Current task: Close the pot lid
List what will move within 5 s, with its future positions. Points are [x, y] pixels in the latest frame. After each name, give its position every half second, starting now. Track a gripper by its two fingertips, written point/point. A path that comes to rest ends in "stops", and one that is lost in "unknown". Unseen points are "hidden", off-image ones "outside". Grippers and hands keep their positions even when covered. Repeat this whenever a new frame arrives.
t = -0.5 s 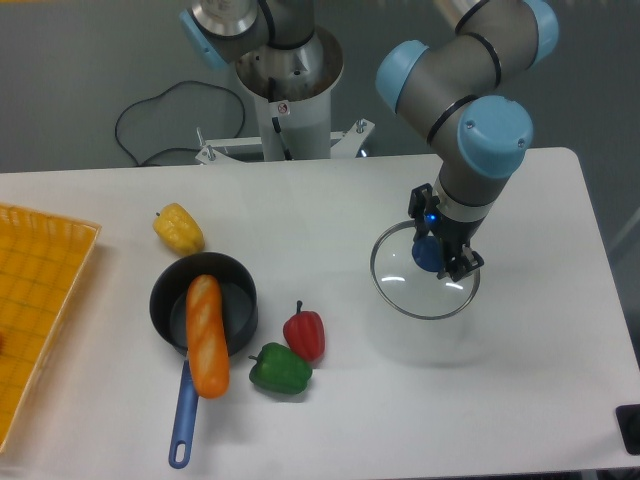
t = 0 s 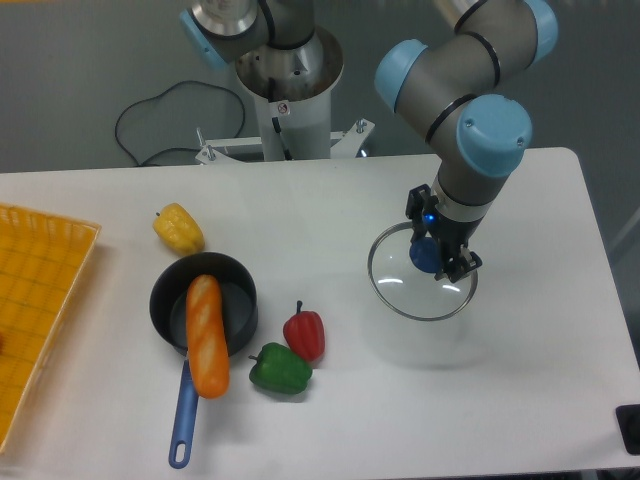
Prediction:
glass pot lid with blue knob: [422, 271] [409, 278] [396, 286] [375, 294] [332, 294] [289, 295] [246, 295] [228, 295] [212, 296] [199, 296] [199, 296]
gripper: [438, 273]/[419, 244] [437, 274]/[417, 246] [422, 281]/[400, 253] [392, 294]/[368, 268] [360, 281]/[336, 257] [299, 281]/[274, 258] [261, 289]/[235, 268] [232, 291]/[207, 270] [215, 289]/[192, 267] [207, 291]/[185, 269] [210, 290]/[188, 268]

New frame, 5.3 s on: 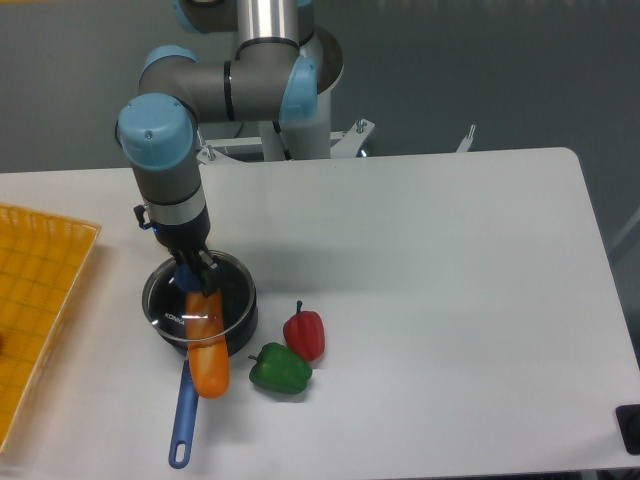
gripper: [207, 291]/[186, 269] [207, 291]/[187, 269] [204, 291]/[183, 269] [205, 290]/[184, 269] [205, 292]/[184, 270] [205, 293]/[184, 270] [209, 296]/[177, 262] [208, 299]/[176, 265] [219, 300]/[184, 267] [271, 286]/[232, 252] [362, 261]/[324, 222]

